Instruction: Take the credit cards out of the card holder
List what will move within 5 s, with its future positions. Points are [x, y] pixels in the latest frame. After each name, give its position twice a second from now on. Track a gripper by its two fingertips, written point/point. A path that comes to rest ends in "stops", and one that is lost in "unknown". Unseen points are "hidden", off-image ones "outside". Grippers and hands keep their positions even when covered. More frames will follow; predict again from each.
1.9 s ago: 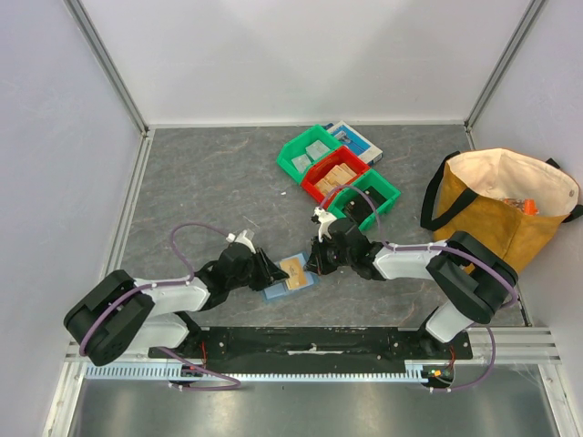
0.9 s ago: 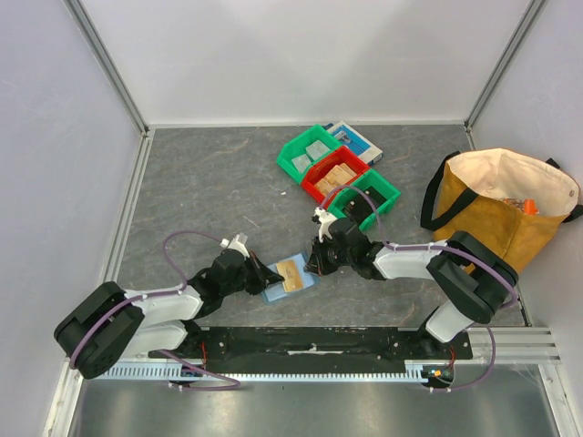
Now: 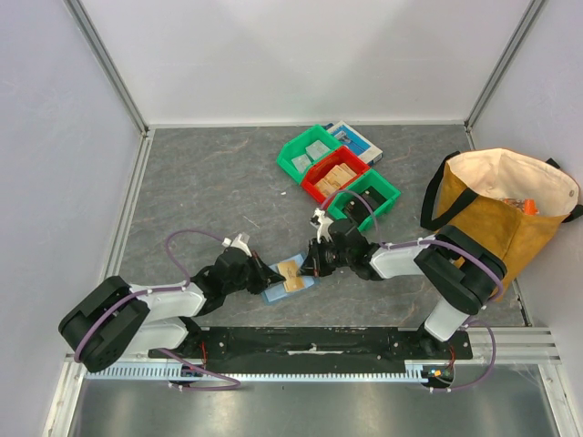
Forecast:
gold credit card: [291, 276] [287, 276] [277, 279] [274, 275] [286, 272] [293, 266] [299, 245] [326, 188] [330, 180] [330, 182] hidden
robot's left gripper: [284, 278]/[284, 278] [280, 279]/[280, 279] [271, 280]/[271, 280] [265, 282]/[265, 282] [278, 274]/[278, 274] [286, 266]/[286, 266] [257, 233]/[275, 246] [186, 217]/[218, 214] [174, 220]/[204, 211] [180, 220]/[208, 212] [189, 221]/[216, 213]
robot's right gripper: [299, 273]/[299, 273] [300, 272]/[300, 272] [302, 270]/[302, 270] [304, 264]/[310, 261] [293, 250]/[298, 232] [295, 256]/[294, 250] [300, 238]/[300, 238] [339, 176]/[339, 176] [341, 175]/[341, 175] [330, 171]/[331, 172] [341, 174]/[350, 178]

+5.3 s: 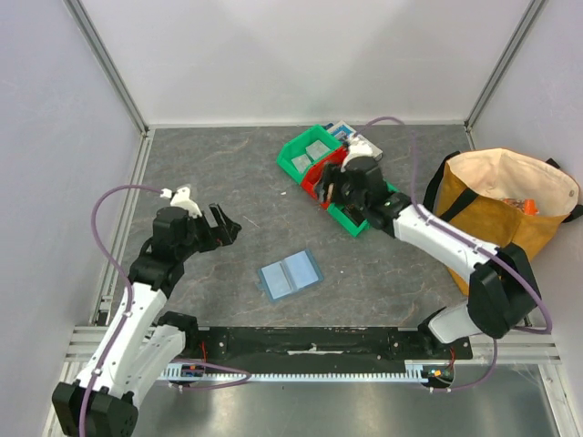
robot's left gripper: [213, 232]/[238, 226] [244, 283]/[265, 277] [251, 284]/[262, 280] [256, 285]/[256, 285] [257, 288]/[257, 288] stops
robot's right gripper: [315, 189]/[336, 188] [279, 267]/[302, 249] [272, 293]/[291, 270] [273, 291]/[293, 269] [285, 276]/[303, 259] [301, 253]/[322, 240] [269, 283]/[288, 260] [274, 283]/[292, 261] [292, 258]/[312, 241] [289, 245]/[305, 233] [276, 272]/[286, 264]

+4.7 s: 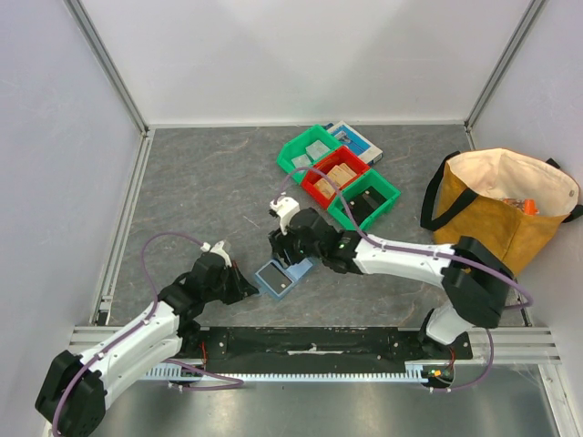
robot's left gripper: [256, 291]/[256, 291] [254, 288]/[254, 288] [249, 266]/[255, 264] [259, 265]/[262, 265] [263, 281]/[263, 281] [265, 281]/[265, 281] [263, 279]/[265, 279] [266, 278]/[266, 278] stops
robot's right gripper: [273, 255]/[286, 244] [282, 275]/[290, 270] [286, 274]/[292, 272] [278, 259]/[282, 258] [281, 265]/[285, 264] [281, 268]/[283, 267] [283, 267]/[285, 267] [283, 267]/[285, 267] [284, 266]/[287, 265] [285, 267]/[286, 267] [290, 266]/[290, 266]

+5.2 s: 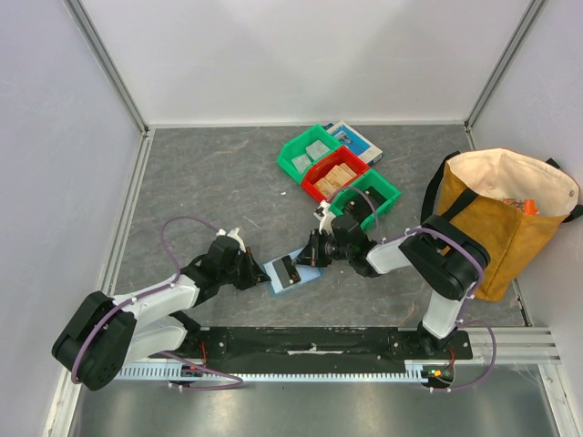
black credit card: [287, 271] [288, 271] [288, 271] [288, 272] [291, 270] [300, 264] [306, 252] [304, 240] [303, 240] [301, 237] [295, 253]
robot's left gripper: [269, 279]/[269, 279] [267, 277]/[269, 276] [275, 274]/[275, 274] [277, 277]/[277, 277] [277, 277]/[277, 277] [274, 279]/[274, 278] [268, 260]/[283, 256] [285, 255]/[296, 252] [301, 253]/[301, 253] [296, 246]/[296, 246] [282, 260]/[282, 260]
robot's right gripper: [294, 262]/[294, 262] [295, 260]/[298, 260] [293, 256]/[297, 256] [291, 259]/[295, 258] [289, 261]/[289, 261] [303, 253]/[303, 253] [313, 242]/[313, 242] [315, 231]/[315, 231] [314, 233]/[314, 233] [325, 227]/[332, 224] [321, 248]/[329, 225]

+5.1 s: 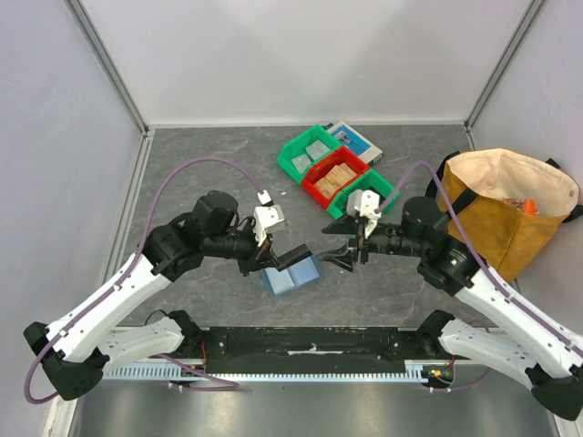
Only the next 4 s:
black credit card: [293, 257] [292, 265] [299, 253] [327, 219] [356, 204] [355, 209] stops
robot's left gripper: [280, 263]/[280, 263] [279, 269]/[279, 269] [275, 259]/[278, 272] [201, 198]/[232, 208] [171, 199]/[205, 197] [167, 199]/[201, 196] [161, 202]/[195, 197] [129, 219]/[162, 208] [124, 219]/[157, 208]
robot's right gripper: [317, 255]/[321, 231] [303, 263]/[301, 247] [301, 260]/[301, 260] [342, 206]/[342, 206] [359, 205]/[359, 205] [353, 207]/[357, 208] [366, 190]/[386, 193] [426, 180]/[460, 189] [466, 208]/[499, 223]

